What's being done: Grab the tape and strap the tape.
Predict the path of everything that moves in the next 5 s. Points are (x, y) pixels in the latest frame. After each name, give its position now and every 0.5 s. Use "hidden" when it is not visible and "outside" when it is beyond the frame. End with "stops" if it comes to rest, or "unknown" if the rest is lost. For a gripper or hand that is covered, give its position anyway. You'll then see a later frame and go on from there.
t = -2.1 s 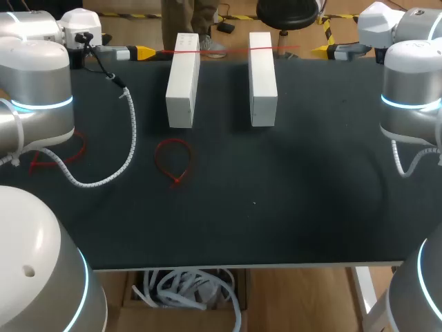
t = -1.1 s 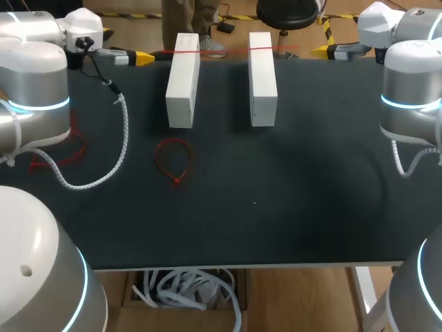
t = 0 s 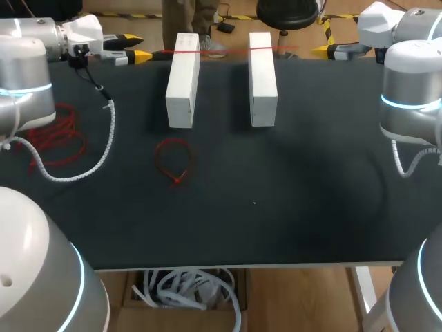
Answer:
red zip tie: (230, 50) (230, 50) (230, 50) (230, 50) (230, 50) (230, 50) (230, 50) (230, 50) (230, 50) (226, 47) (222, 44)
robot's left gripper: (142, 47) (147, 46) (152, 47) (157, 48) (159, 48) (160, 50) (160, 51) (160, 50) (161, 47) (155, 36) (148, 21)

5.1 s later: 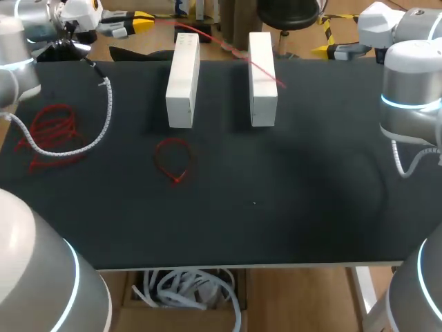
red zip tie: (221, 44) (231, 25) (240, 6) (259, 4) (277, 1) (284, 1) stops
robot's left gripper: (150, 19) (159, 5) outside (167, 0) outside outside outside stops

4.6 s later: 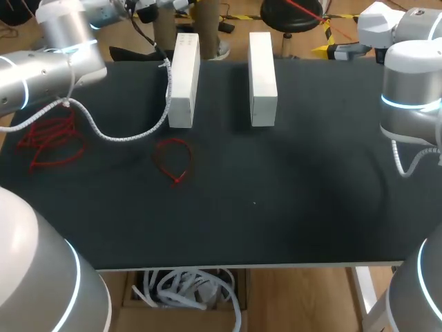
robot's right gripper: (335, 35) (340, 32) (340, 37) (340, 31) (343, 40) (340, 40) (348, 36) (349, 40) (350, 39) (343, 36) (343, 33)

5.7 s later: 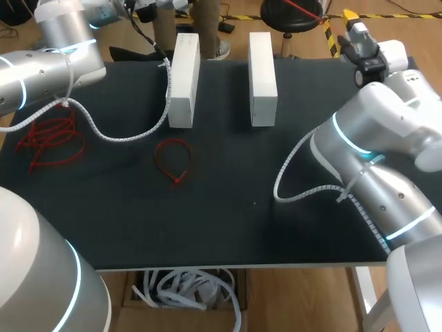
red zip tie: (286, 1) (286, 1) (286, 8) (286, 11) (283, 13) (282, 15) (281, 12) (281, 15) (281, 29) (281, 31) (281, 37)

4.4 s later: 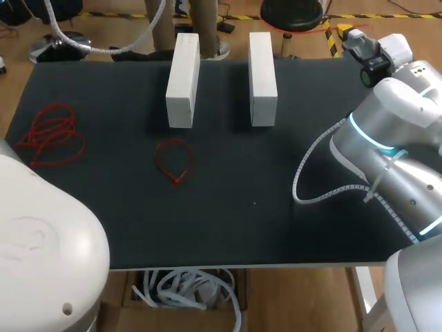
red zip tie: (281, 30) (281, 36) (280, 41) (280, 43) (280, 46) (280, 48) (280, 50) (280, 50) (281, 49) (283, 47) (286, 46)
robot's right gripper: (341, 31) (341, 31) (341, 31) (341, 31) (341, 31) (341, 31) (341, 31) (341, 31) (345, 33) (346, 23) (349, 24)

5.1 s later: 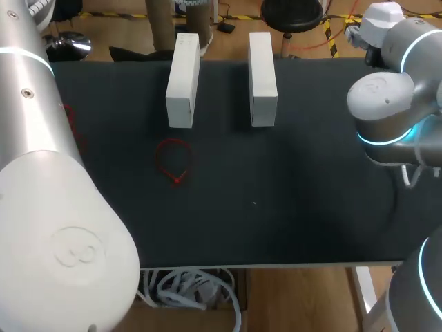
red zip tie: (286, 46) (287, 46) (288, 41) (285, 36) (282, 32) (277, 30) (273, 28) (271, 25) (271, 24) hidden hidden
robot's right gripper: (350, 24) (348, 24) (354, 24) (347, 15) (342, 8) (334, 5) (328, 0) (318, 1) (306, 1) outside outside

